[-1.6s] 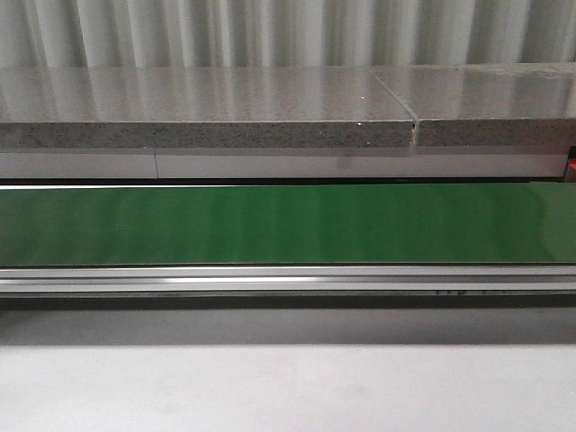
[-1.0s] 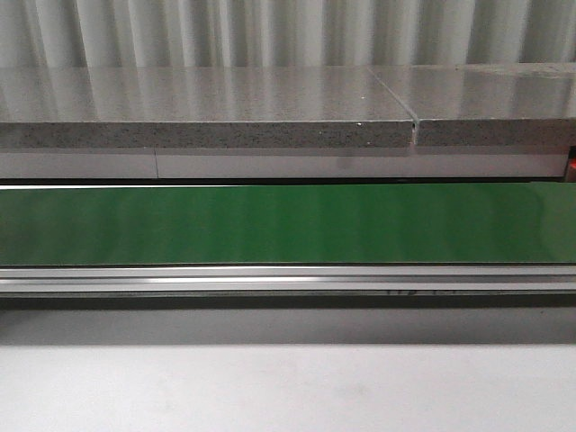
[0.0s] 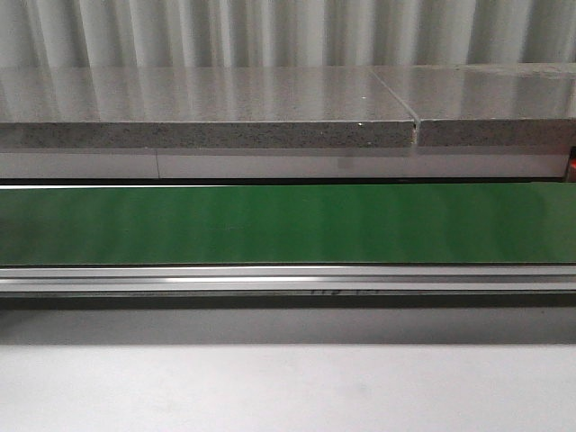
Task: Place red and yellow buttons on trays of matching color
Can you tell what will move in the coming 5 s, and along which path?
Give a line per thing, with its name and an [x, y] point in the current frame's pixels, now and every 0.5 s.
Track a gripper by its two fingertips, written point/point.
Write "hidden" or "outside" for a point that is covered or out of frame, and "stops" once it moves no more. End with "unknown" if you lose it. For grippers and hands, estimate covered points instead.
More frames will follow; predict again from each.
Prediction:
yellow push button: hidden [6, 194] [25, 186] [56, 185] [89, 185] [124, 185] [159, 185] [196, 185] [231, 184] [266, 184] [301, 184]

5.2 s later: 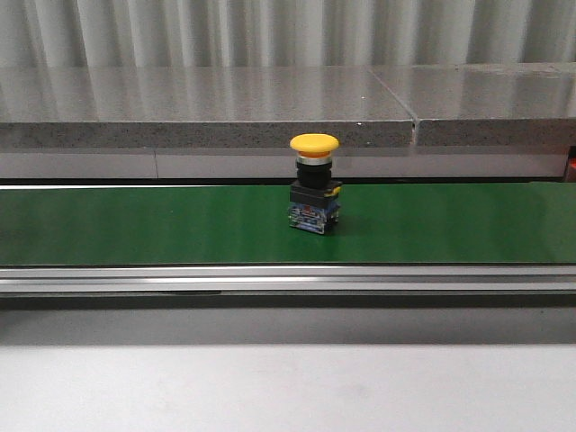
yellow push button: [315, 184] [351, 183] [387, 183] [422, 183] [458, 183] [493, 182] [532, 182] [564, 183] hidden hidden hidden
red push button: hidden hidden [1, 202] [10, 194] [35, 188] [69, 188] [106, 187] [142, 187] [179, 187] [213, 186] [246, 186]
black robot gripper: outside outside outside outside outside outside [561, 110]/[574, 104] [546, 160]/[574, 149] outside outside outside

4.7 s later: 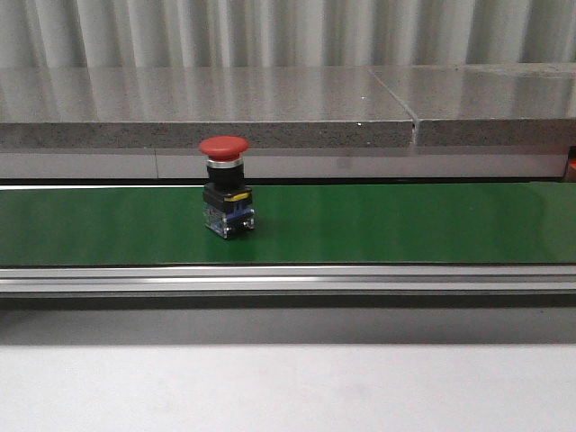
red push button: [227, 186] [259, 186] [293, 186] [328, 185] [367, 185] [405, 185] [442, 185] [465, 168] hidden hidden hidden
black robot gripper: outside outside outside outside [570, 144]/[574, 137] [509, 159]/[538, 145] [433, 178]/[491, 155] [449, 173]/[479, 162] outside outside outside

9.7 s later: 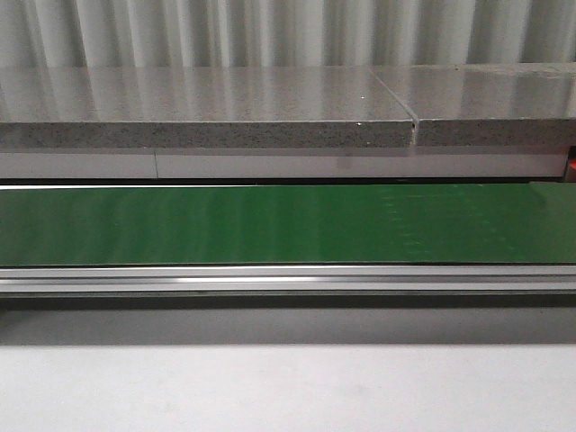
yellow push button: hidden hidden hidden hidden hidden hidden hidden hidden hidden [2, 191] [20, 186]

